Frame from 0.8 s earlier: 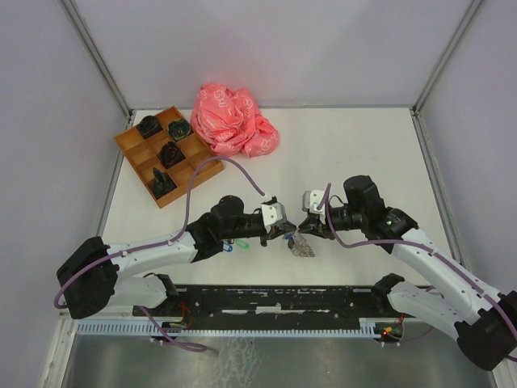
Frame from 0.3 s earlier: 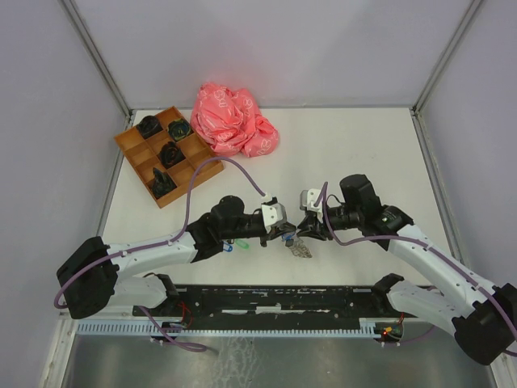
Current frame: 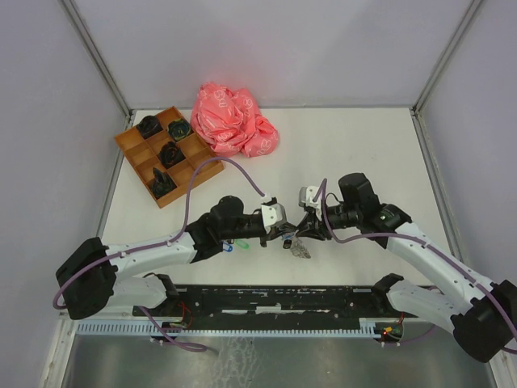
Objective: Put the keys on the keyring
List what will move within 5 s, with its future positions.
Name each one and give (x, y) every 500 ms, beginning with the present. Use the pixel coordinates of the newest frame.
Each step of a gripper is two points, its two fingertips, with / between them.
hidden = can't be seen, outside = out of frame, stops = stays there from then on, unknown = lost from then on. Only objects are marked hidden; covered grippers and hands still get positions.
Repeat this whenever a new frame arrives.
large keyring with blue handle: (299, 246) (295, 243) (291, 240) stops
key with blue tag: (288, 238) (289, 230) (291, 223) (292, 222) (291, 226) (292, 227) (291, 229) (288, 233) (288, 231) (291, 230) (294, 226)
robot's right gripper: (296, 234)/(297, 229) (296, 232)/(296, 232) (298, 229)/(298, 229) (299, 229)/(299, 229) (298, 229)/(298, 229) (298, 229)/(298, 229) (297, 231)/(297, 229) (296, 231)/(296, 228) (295, 231)/(295, 230) (296, 226)/(296, 226) (297, 220)/(297, 220)

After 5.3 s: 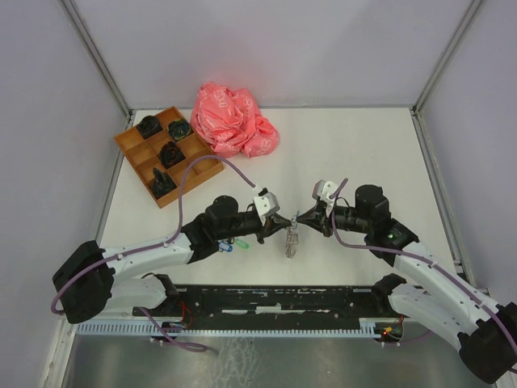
large keyring with blue handle: (292, 237) (296, 218) (294, 212) (292, 215) (290, 218) (288, 224) (282, 225) (277, 219) (275, 210) (270, 209) (266, 207)
key with blue tag: (294, 224) (293, 203) (291, 204) (289, 208) (288, 211) (286, 215) (281, 213) hidden (285, 208) (278, 212) (275, 213)
robot's left gripper: (290, 223)/(290, 223) (289, 220)/(290, 222) (275, 207)/(280, 213) (278, 197)/(282, 204) (285, 205)/(288, 212) (288, 209)/(288, 211) (284, 212)/(284, 212) (276, 208)/(276, 208) (289, 197)/(289, 197) (289, 203)/(291, 205) (232, 182)/(246, 184)
robot's right gripper: (298, 217)/(298, 217) (300, 201)/(300, 201) (299, 197)/(299, 197) (295, 202)/(295, 202) (292, 205)/(292, 205) (290, 210)/(290, 210) (293, 214)/(294, 209) (292, 214)/(295, 203) (299, 209)/(307, 197) (315, 212)/(339, 199) (333, 206)/(361, 203)

